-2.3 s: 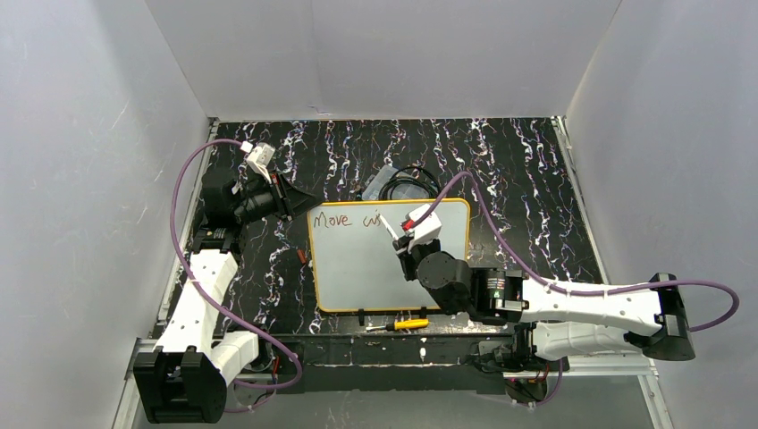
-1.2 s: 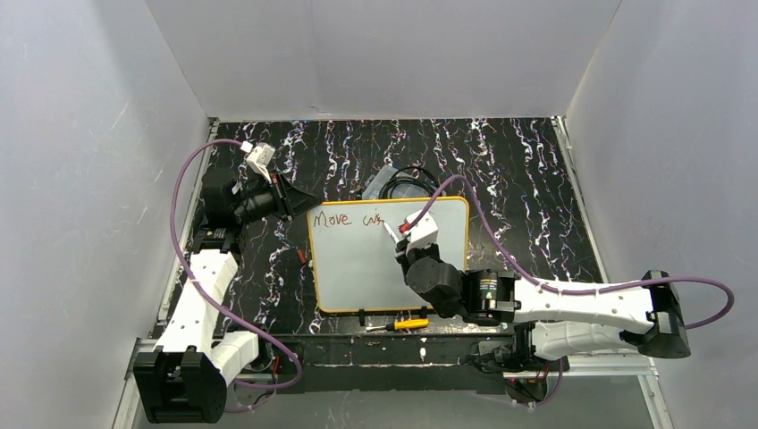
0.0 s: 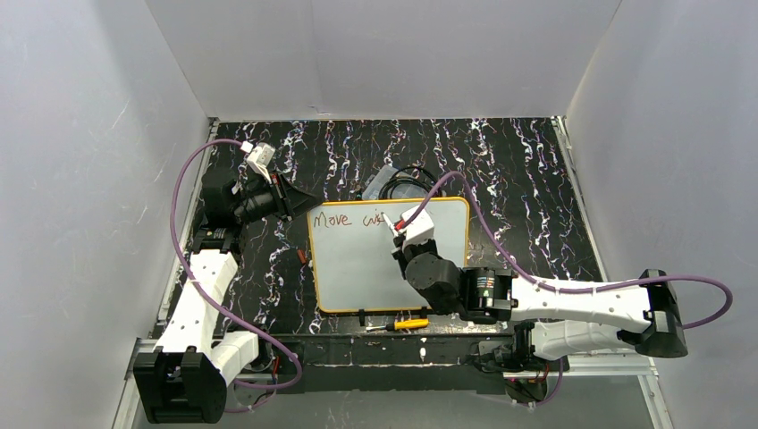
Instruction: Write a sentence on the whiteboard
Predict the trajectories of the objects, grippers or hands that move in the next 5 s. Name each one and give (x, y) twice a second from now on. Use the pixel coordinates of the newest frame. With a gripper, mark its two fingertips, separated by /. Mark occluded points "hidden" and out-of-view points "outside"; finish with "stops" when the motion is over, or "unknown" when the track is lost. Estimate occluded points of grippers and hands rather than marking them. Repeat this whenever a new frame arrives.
robot's left gripper: (320, 199)/(322, 199) (320, 199)/(322, 199) (320, 198)/(322, 199) (320, 199)/(322, 199) (320, 199)/(322, 199) (320, 199)/(322, 199) (323, 201)/(324, 202) (318, 202)/(323, 204) (307, 202)/(316, 203) (305, 201)/(315, 202) (312, 201)/(318, 202)

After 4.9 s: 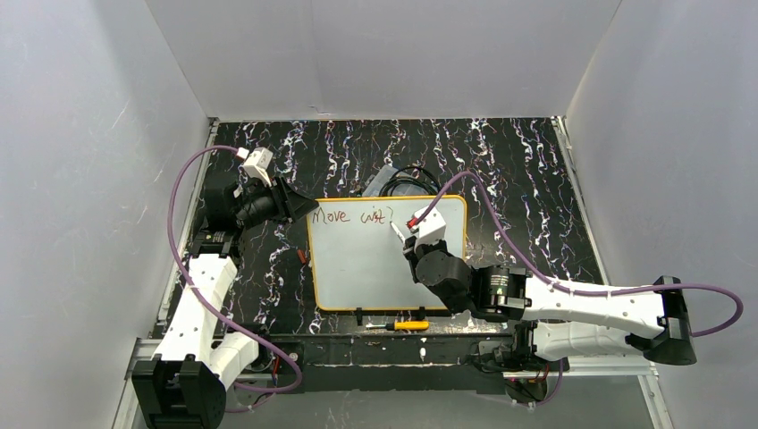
white marker pen: (406, 244) (405, 241) (410, 239) (411, 243) (413, 245) (417, 244) (422, 240) (416, 240) (420, 240) (418, 245) (416, 248)
robot's right gripper: (406, 246)/(409, 244) (406, 243)/(410, 242) (411, 242)/(414, 240) (412, 246)/(415, 245) (412, 251)/(415, 250) (414, 250)/(417, 249) (424, 245)/(427, 243) (413, 247)/(416, 245) (423, 243)/(425, 241) (422, 250)/(425, 249) (417, 258)/(419, 257)

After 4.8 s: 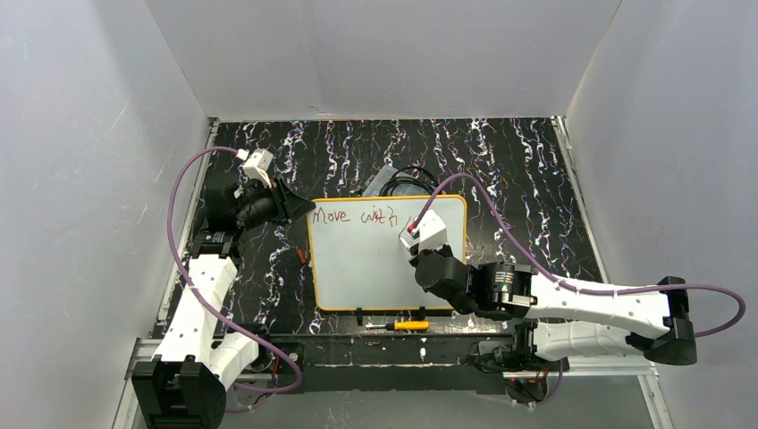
white marker pen: (413, 251) (420, 242) (420, 239) (425, 240) (426, 242) (424, 244) (422, 243) (428, 241) stops
robot's right gripper: (416, 260)/(419, 258) (421, 245)/(423, 243) (422, 242)/(425, 241) (427, 243)/(430, 242) (429, 247)/(432, 245) (426, 248)/(428, 246) (420, 246)/(423, 245) (429, 244)/(432, 243) (434, 244)/(437, 243) (430, 247)/(433, 245) (430, 251)/(433, 249)

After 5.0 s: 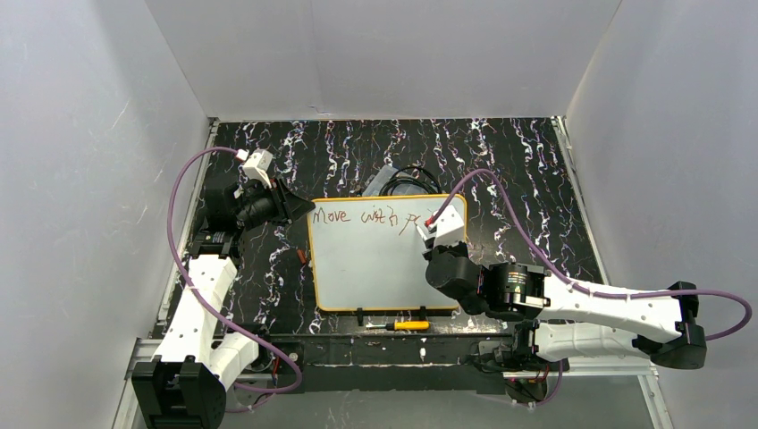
white marker pen: (428, 245) (430, 244) (430, 240) (432, 238) (433, 243) (436, 246) (440, 245) (444, 241) (441, 239) (435, 239) (441, 245)

